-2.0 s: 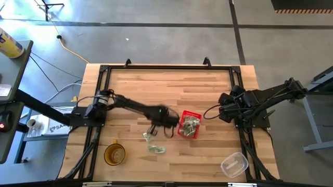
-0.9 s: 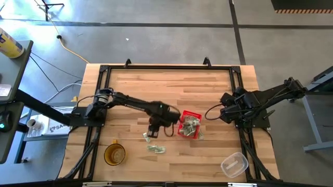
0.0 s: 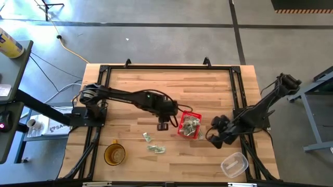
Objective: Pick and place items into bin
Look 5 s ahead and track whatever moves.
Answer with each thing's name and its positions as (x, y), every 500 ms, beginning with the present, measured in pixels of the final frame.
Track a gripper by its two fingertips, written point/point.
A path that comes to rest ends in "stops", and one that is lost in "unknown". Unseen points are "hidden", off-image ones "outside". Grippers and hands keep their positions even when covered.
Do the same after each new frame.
small pale green packet: (200, 135) (200, 135) (199, 135) (200, 127) (193, 124) (189, 124) hidden hidden hidden (190, 124) (190, 124)
robot's left gripper: (168, 113)/(169, 118) (158, 114)/(158, 119) (149, 119)/(150, 124) (144, 122)/(145, 126) (146, 124)/(148, 128) (147, 124)/(148, 128) (147, 123)/(149, 127) (148, 123)/(149, 127) (148, 133)/(148, 137) (150, 136)/(146, 142) (149, 133)/(147, 137)
robot's right gripper: (208, 138)/(212, 129) (200, 140)/(205, 130) (199, 134)/(202, 129) (205, 127)/(205, 127) (193, 123)/(193, 122) (186, 127)/(186, 125) (188, 131)/(189, 127) (185, 131)/(185, 127) (187, 120)/(188, 116) (203, 120)/(205, 114) (208, 121)/(212, 112)

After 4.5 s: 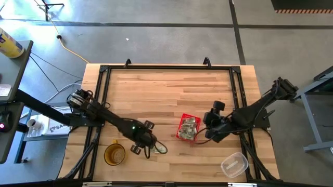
small pale green packet: (152, 148) (152, 148) (152, 148) (152, 148) hidden hidden (177, 117) (188, 126) stops
robot's left gripper: (150, 136)/(146, 142) (149, 133)/(147, 137) (179, 120)/(179, 120) (186, 119)/(185, 126) (152, 143)/(150, 153) (153, 142)/(152, 146) (174, 114)/(174, 115) (188, 122)/(188, 123) (191, 112)/(192, 120) (173, 110)/(174, 123) (162, 139)/(162, 151)
robot's right gripper: (203, 120)/(205, 114) (208, 121)/(212, 112) (217, 123)/(221, 114) (217, 122)/(221, 114) (215, 119)/(220, 111) (215, 116)/(220, 108) stops

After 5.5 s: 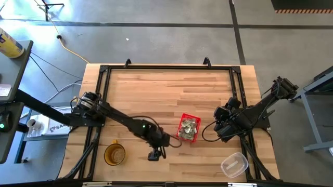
red plastic basket: (188, 128) (188, 128) (188, 128) (188, 128) (188, 128) (188, 128) (173, 115) stops
small pale green packet: (190, 124) (190, 124) (190, 124) (190, 124) (190, 124) (190, 124) (175, 112) stops
small pale green packet: (187, 128) (187, 128) (187, 128) (187, 128) (187, 128) (187, 128) (172, 116) stops
small pale green packet: (189, 126) (189, 126) (189, 126) (189, 126) (189, 126) (188, 126) (173, 114) stops
small pale green packet: hidden hidden hidden (188, 128) (188, 129) (188, 129) (173, 117) stops
robot's left gripper: (163, 145)/(161, 156) (160, 144)/(159, 152) (165, 133)/(165, 134) (187, 119)/(187, 122) (175, 113)/(177, 121) (163, 120)/(165, 124) (153, 113)/(155, 116) (159, 103)/(161, 106) (157, 113)/(158, 116) (157, 112)/(157, 114) (147, 101)/(146, 103)
robot's right gripper: (218, 115)/(222, 107) (217, 115)/(222, 106) (221, 114)/(225, 106) (221, 115)/(225, 107) (214, 127)/(217, 119) (199, 135)/(202, 128) (183, 118)/(186, 111) (195, 109)/(197, 101) (219, 103)/(222, 99) (219, 101)/(219, 96) (215, 109)/(213, 103)

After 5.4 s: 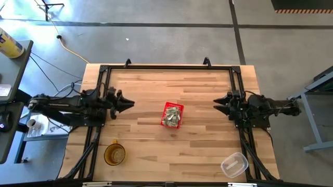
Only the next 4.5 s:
robot's left gripper: (135, 102)/(135, 105) (132, 105)/(131, 107) (130, 104)/(130, 106) (131, 104)/(131, 106) (131, 108)/(130, 112) stops
robot's right gripper: (214, 107)/(213, 101) (213, 107)/(213, 103) (215, 108)/(214, 103) (220, 106)/(217, 98) (216, 118)/(212, 109) (212, 106)/(211, 98) stops

